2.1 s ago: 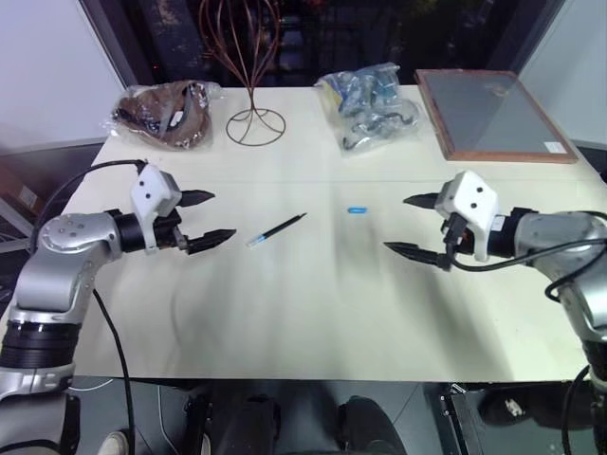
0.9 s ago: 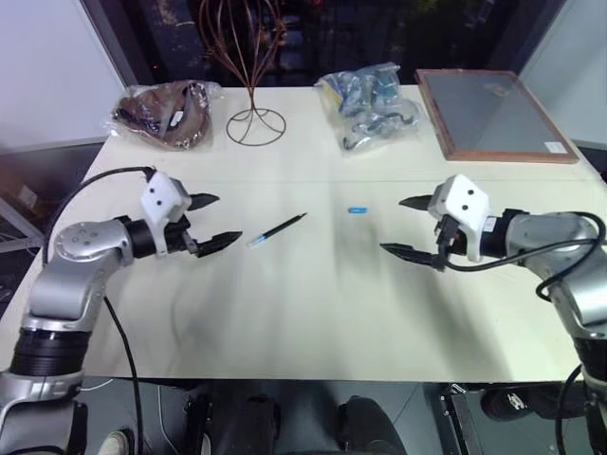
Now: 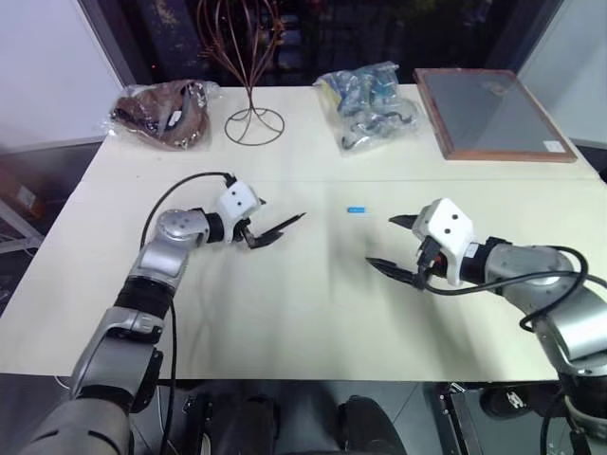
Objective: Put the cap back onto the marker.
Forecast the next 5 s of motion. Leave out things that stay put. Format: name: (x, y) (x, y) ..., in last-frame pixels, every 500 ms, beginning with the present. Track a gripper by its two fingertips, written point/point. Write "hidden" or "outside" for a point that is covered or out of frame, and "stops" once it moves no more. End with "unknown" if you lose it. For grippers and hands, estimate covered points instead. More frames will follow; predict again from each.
black marker: (276, 229) (276, 229) (272, 230) (269, 230) (258, 218) (250, 226) (247, 225) (246, 225) (249, 230) (261, 230) (272, 229)
blue marker cap: (358, 210) (358, 210) (353, 209) (349, 209) (351, 209) (345, 209) (345, 209) (345, 209) (343, 214) (335, 217) (327, 220)
left gripper: (267, 202)/(285, 233) (268, 207)/(284, 239) (269, 226)/(276, 237) (266, 230)/(268, 235) (257, 218)/(260, 224) (249, 225)/(253, 231) (245, 224)/(249, 231) (244, 224)/(248, 231) (247, 229)/(249, 236) (257, 228)/(258, 235) (265, 227)/(266, 234)
right gripper: (388, 220)/(365, 258) (391, 220)/(366, 257) (385, 210)/(361, 247) (377, 195)/(354, 233) (346, 185)/(334, 220) (362, 191)/(347, 220) (356, 198)/(344, 220) (351, 203)/(344, 216) (345, 211)/(343, 217) (337, 213)/(336, 221) (330, 216)/(329, 224)

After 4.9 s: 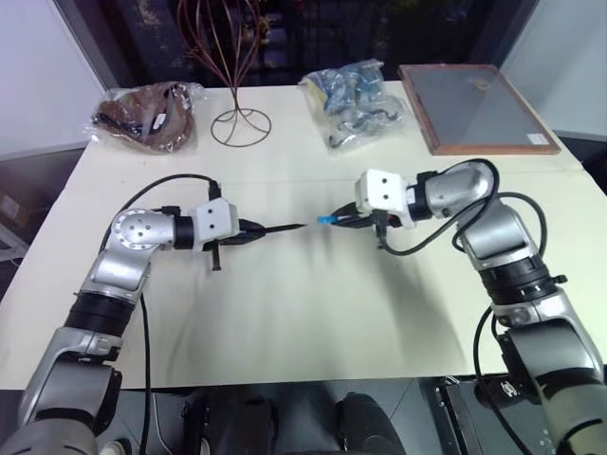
blue marker cap: (328, 219) (322, 223) (325, 223) (323, 223) (320, 223) (312, 226) (312, 230) (314, 231) (311, 227) stops
right gripper: (331, 215)/(330, 224) (324, 219)/(323, 227) (329, 219)/(328, 227) (327, 218)/(326, 227) (323, 219)/(323, 228) (315, 221)/(315, 229) (314, 226)/(315, 234) (317, 227)/(317, 235) (314, 223)/(314, 231) stops

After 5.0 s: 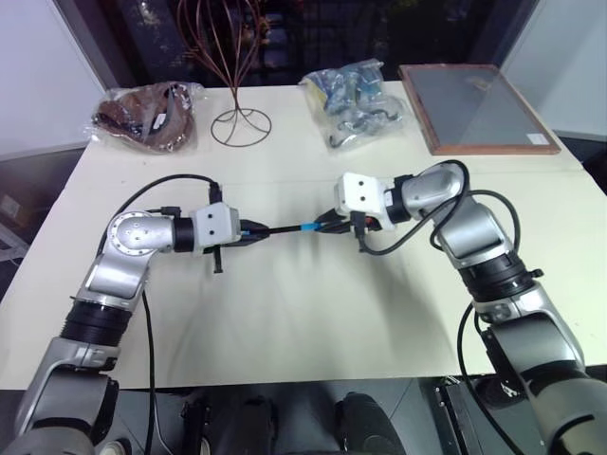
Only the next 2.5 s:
black marker: (278, 230) (281, 231) (277, 238) (244, 224) (215, 255) (202, 260)
blue marker cap: (311, 227) (314, 227) (309, 232) (267, 202) (235, 228) (222, 235)
left gripper: (269, 227)/(269, 235) (272, 228)/(273, 237) (267, 236)/(268, 244) (236, 227)/(241, 234) (213, 257)/(218, 263) (195, 250)/(231, 266)
right gripper: (314, 222)/(314, 230) (315, 219)/(316, 236) (340, 191)/(340, 234) (349, 210)/(334, 249) (349, 216)/(329, 251) (352, 217)/(332, 252)

